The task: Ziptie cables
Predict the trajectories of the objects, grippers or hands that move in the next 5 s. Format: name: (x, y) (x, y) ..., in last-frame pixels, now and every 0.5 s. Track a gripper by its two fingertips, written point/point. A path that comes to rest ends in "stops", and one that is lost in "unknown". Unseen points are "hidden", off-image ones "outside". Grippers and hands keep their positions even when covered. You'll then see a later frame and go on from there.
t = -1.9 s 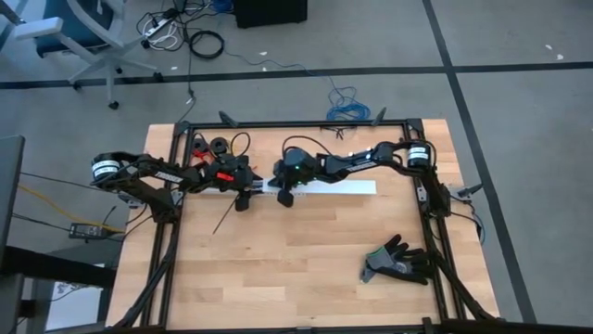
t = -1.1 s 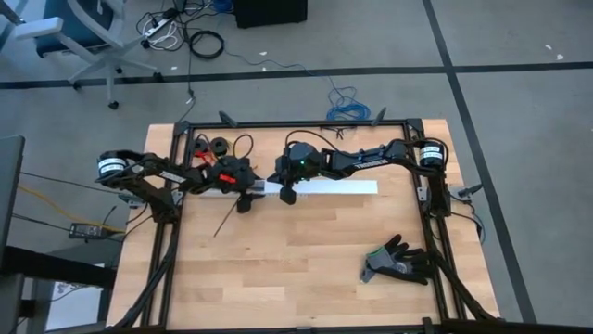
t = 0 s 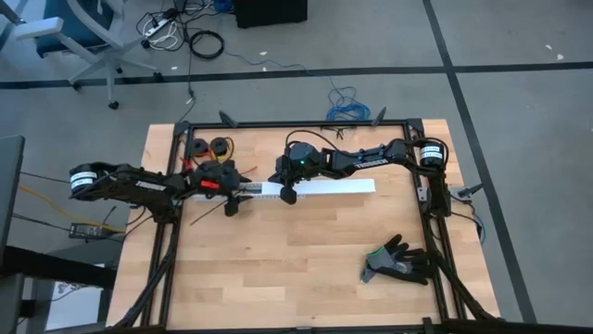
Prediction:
white cable duct cover: (319, 187) (321, 184) (342, 183) (357, 182) (353, 181) (352, 182) (352, 183) (353, 183) (358, 179) stops
white slotted cable duct: (249, 193) (252, 192) (274, 188) (292, 185) (293, 185) (292, 185) (291, 186) (291, 185) (297, 183) (301, 183) (303, 183)
cable bundle with black zip tie: (246, 190) (248, 189) (270, 186) (288, 183) (289, 183) (287, 183) (286, 183) (287, 182) (293, 180) (296, 180) (298, 180)
robot's left gripper: (252, 182)/(254, 197) (255, 181)/(256, 195) (272, 179)/(272, 191) (295, 176)/(296, 188) (296, 176)/(297, 188) (296, 175)/(296, 189) (284, 176)/(283, 191) (278, 172)/(279, 187) (284, 173)/(285, 188) (289, 173)/(290, 187) (291, 170)/(293, 187)
robot's right gripper: (268, 180)/(268, 180) (269, 180)/(269, 180) (305, 171)/(305, 171) (322, 177)/(322, 177) (295, 176)/(295, 176) (294, 169)/(294, 169) (295, 169)/(295, 169) (295, 169)/(295, 169) (295, 172)/(295, 172) stops

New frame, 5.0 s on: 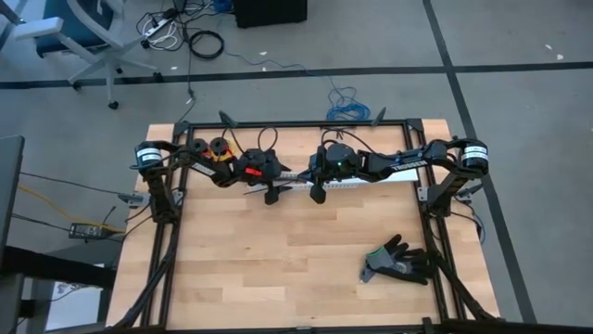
white cable duct cover: (361, 176) (361, 176) (361, 176) (357, 176) (353, 175) stops
robot's right gripper: (297, 176)/(297, 176) (298, 177)/(298, 177) (299, 180)/(299, 180) (304, 176)/(304, 176) (333, 175)/(333, 175) (309, 178)/(309, 178) (308, 178)/(308, 178) (309, 178)/(309, 178) (309, 178)/(309, 178) (309, 178)/(309, 178) (315, 170)/(315, 170)

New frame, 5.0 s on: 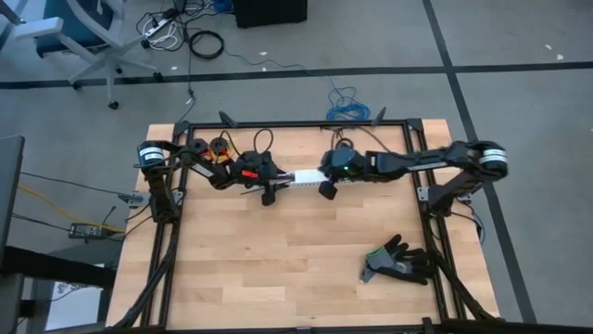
white cable duct cover: (350, 173) (350, 173) (343, 173) (339, 173) (338, 173) (338, 173) (338, 170) (328, 170) stops
robot's left gripper: (287, 174)/(288, 185) (287, 174)/(288, 185) (287, 174)/(288, 186) (287, 171)/(289, 187) (277, 173)/(279, 190) (274, 174)/(276, 190) (274, 175)/(276, 188) (274, 175)/(276, 188) (275, 175)/(277, 188) (278, 174)/(279, 190) (273, 172)/(276, 188)
robot's right gripper: (315, 170)/(315, 170) (323, 179)/(323, 179) (294, 173)/(294, 173) (294, 175)/(294, 175) (295, 176)/(295, 176) (295, 177)/(295, 177) (314, 172)/(314, 172) (322, 175)/(322, 175) (294, 174)/(294, 174) stops

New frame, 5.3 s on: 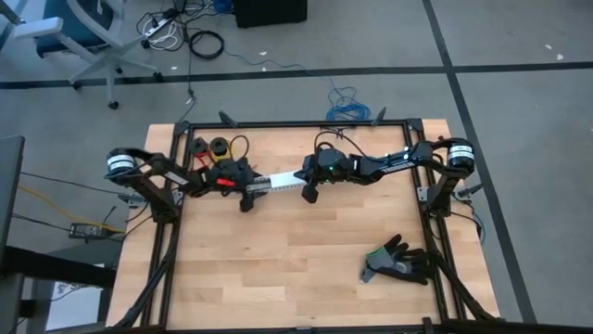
white cable duct cover: (325, 173) (321, 174) (316, 175) stops
robot's left gripper: (265, 177)/(268, 193) (265, 179)/(267, 192) (265, 179)/(267, 191) (265, 179)/(267, 192) (265, 179)/(267, 194) (260, 180)/(262, 195) (252, 181)/(255, 195) stops
robot's right gripper: (294, 175)/(294, 175) (300, 173)/(300, 173) (320, 172)/(320, 172) (290, 172)/(290, 172) (290, 172)/(290, 172) (292, 174)/(292, 174) (293, 173)/(293, 173) (293, 173)/(293, 173) (309, 172)/(309, 172) (297, 179)/(297, 179) (294, 171)/(294, 171)

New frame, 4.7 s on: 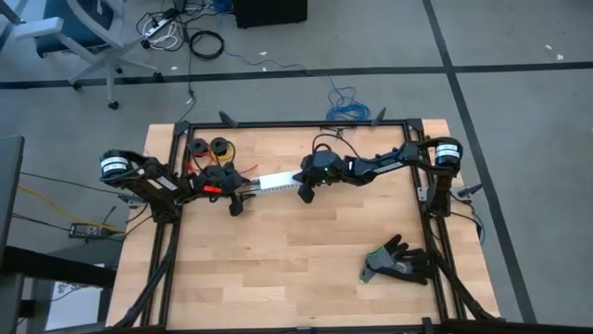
white cable duct cover: (315, 175) (313, 175) (310, 175) (309, 175) (299, 177) stops
robot's right gripper: (292, 179)/(292, 179) (309, 170)/(309, 170) (289, 178)/(289, 178) (311, 173)/(311, 173) (286, 176)/(286, 176) (289, 173)/(289, 173) (335, 159)/(335, 159) (363, 163)/(363, 163) (360, 167)/(360, 167) stops

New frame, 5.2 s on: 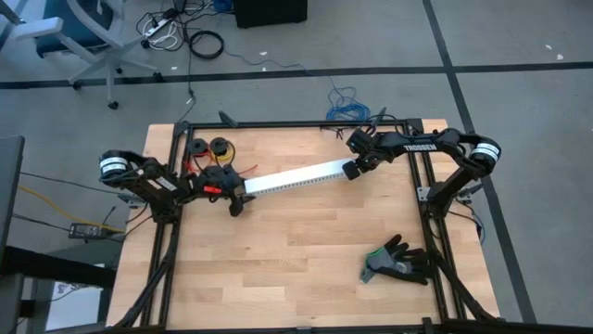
robot's left gripper: (251, 183)/(256, 198) (247, 185)/(251, 200) (246, 188)/(250, 203) (247, 180)/(251, 194) (240, 181)/(243, 195) (240, 176)/(243, 185) (235, 188)/(235, 189) (245, 183)/(245, 183) (243, 183)/(243, 183) (252, 184)/(252, 184) (256, 188)/(256, 188)

